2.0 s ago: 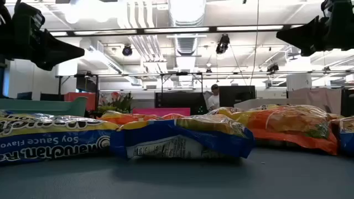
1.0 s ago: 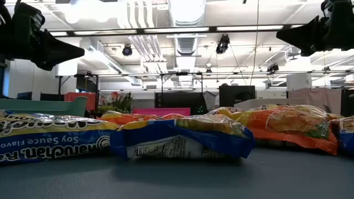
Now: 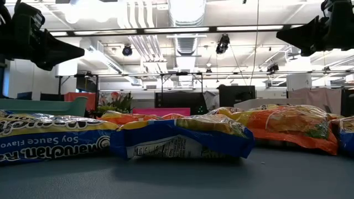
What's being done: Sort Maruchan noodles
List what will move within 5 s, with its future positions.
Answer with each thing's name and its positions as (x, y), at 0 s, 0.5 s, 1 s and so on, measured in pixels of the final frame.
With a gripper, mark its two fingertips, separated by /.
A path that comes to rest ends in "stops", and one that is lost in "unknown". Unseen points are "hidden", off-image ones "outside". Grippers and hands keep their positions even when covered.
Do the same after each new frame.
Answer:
robot's left gripper: (84, 53)/(84, 52) (84, 46)/(84, 45) (78, 17)/(77, 14) (78, 16)/(77, 13) (82, 8)/(81, 5) outside (151, 17)/(150, 16) (200, 79)/(200, 79) (210, 109)/(210, 109) (202, 130)/(202, 130) (200, 133)/(199, 134)
robot's right gripper: (273, 45)/(273, 45) (273, 45)/(273, 45) (273, 44)/(273, 44) (273, 41)/(273, 41) (262, 35)/(262, 35) (244, 35)/(244, 35) (234, 40)/(234, 40) (249, 74)/(249, 74) (257, 93)/(257, 94) (244, 90)/(257, 103) (221, 106)/(239, 123)

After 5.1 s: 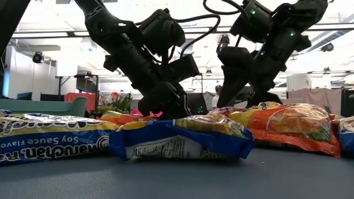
red and yellow ramen packet: (226, 119) (226, 116) (226, 114) (226, 114) (225, 114) (223, 111) (217, 92) (219, 59) (236, 73) (253, 87) (257, 92)
robot's left gripper: (199, 134)/(199, 134) (199, 134)/(199, 135) (199, 134)/(199, 135) (199, 134)/(199, 135) (199, 134)/(199, 134) (200, 133)/(200, 133) (181, 87)/(180, 87) (157, 41)/(156, 41) (148, 39)/(147, 38) (147, 42)/(146, 41) (147, 44)/(146, 43)
robot's right gripper: (219, 108)/(236, 125) (205, 111)/(219, 130) (205, 111)/(218, 128) (204, 111)/(217, 128) (206, 113)/(216, 126) (208, 115)/(213, 122) (203, 82)/(207, 91) (210, 46)/(213, 55) (235, 63)/(238, 65) (255, 88)/(251, 87) (255, 93)/(251, 92)

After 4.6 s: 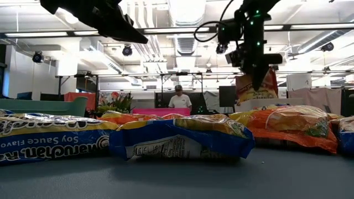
red and yellow ramen packet: (257, 90) (257, 92) (259, 91) (257, 97) (255, 105) (254, 113) stops
robot's left gripper: (147, 42)/(146, 42) (147, 44)/(146, 43) (147, 44)/(146, 44) (147, 44)/(146, 44) (147, 44)/(146, 44) (147, 44)/(146, 44) (147, 44)/(146, 44) (149, 42)/(148, 41) (151, 61)/(151, 60) (141, 71)/(140, 69) (137, 72)/(136, 70)
robot's right gripper: (255, 90)/(251, 90) (255, 92)/(252, 91) (257, 89)/(253, 88) (255, 94)/(252, 93) (253, 106)/(250, 105) (254, 110)/(250, 109) (252, 100)/(248, 98) (242, 76)/(243, 78) (232, 58)/(234, 66) (203, 49)/(206, 60) (195, 61)/(199, 72)

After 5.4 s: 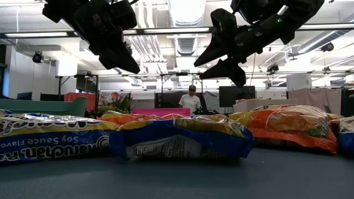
orange chicken ramen packet: (131, 122) (128, 122) (126, 122) (125, 122) (125, 122) (126, 122) (126, 122) (129, 122) (134, 122) (137, 123) (139, 122)
robot's left gripper: (139, 72)/(138, 70) (139, 73)/(138, 71) (131, 118)/(129, 117) (147, 107)/(146, 107) (121, 117)/(119, 117) (126, 103)/(124, 104) (109, 107)/(107, 107) (140, 118)/(139, 118) (140, 101)/(138, 102) (132, 115)/(131, 116) (119, 111)/(117, 112)
robot's right gripper: (195, 66)/(199, 76) (195, 66)/(199, 76) (194, 64)/(199, 74) (200, 68)/(205, 79) (189, 89)/(199, 106) (174, 93)/(187, 115) (176, 84)/(187, 107) (177, 85)/(188, 108) (178, 84)/(190, 108) (182, 98)/(197, 117) (180, 97)/(194, 115)

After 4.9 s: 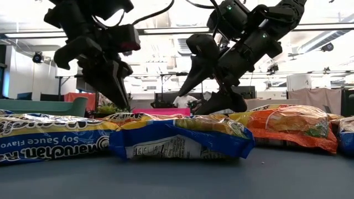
orange chicken ramen packet: (136, 122) (150, 121) (152, 120) (154, 119) (155, 115) (151, 110) (147, 101) (151, 97) (153, 95) (154, 96) (155, 85)
robot's left gripper: (126, 107)/(124, 107) (118, 121)/(117, 121) (118, 123)/(116, 123) (120, 122)/(119, 122) (128, 118)/(127, 118) (132, 88)/(131, 87) (134, 42)/(132, 38) (133, 64)/(128, 54) (141, 78)/(137, 69) (145, 95)/(142, 90) (145, 84)/(144, 80)
robot's right gripper: (180, 96)/(194, 115) (174, 107)/(189, 127) (158, 106)/(171, 130) (156, 109)/(167, 129) (156, 110)/(162, 122) (157, 107)/(161, 115) (158, 96)/(161, 102) (165, 96)/(167, 97) (165, 96)/(167, 97) (164, 96)/(167, 97) (167, 83)/(171, 88)

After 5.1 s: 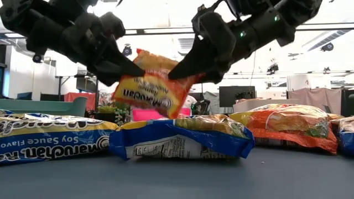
orange chicken ramen packet: (155, 83) (138, 53) (93, 50) (59, 60) (56, 78) (65, 83) (64, 92) (66, 98) (72, 99) stops
robot's left gripper: (145, 76)/(143, 72) (135, 46)/(133, 43) (92, 32)/(89, 29) (62, 49)/(53, 49) (62, 68)/(52, 68) (71, 70)/(63, 71) (69, 84)/(60, 85) (70, 88)/(59, 90) (85, 84)/(64, 89) (99, 65)/(83, 73) (141, 12)/outside
robot's right gripper: (171, 77)/(175, 83) (195, 52)/(198, 60) (195, 52)/(198, 58) (195, 54)/(199, 59) (195, 54)/(199, 60) (195, 54)/(199, 60) (195, 54)/(199, 60) (195, 53)/(198, 59) (195, 53)/(198, 59) (195, 53)/(198, 59) (193, 50)/(197, 58)

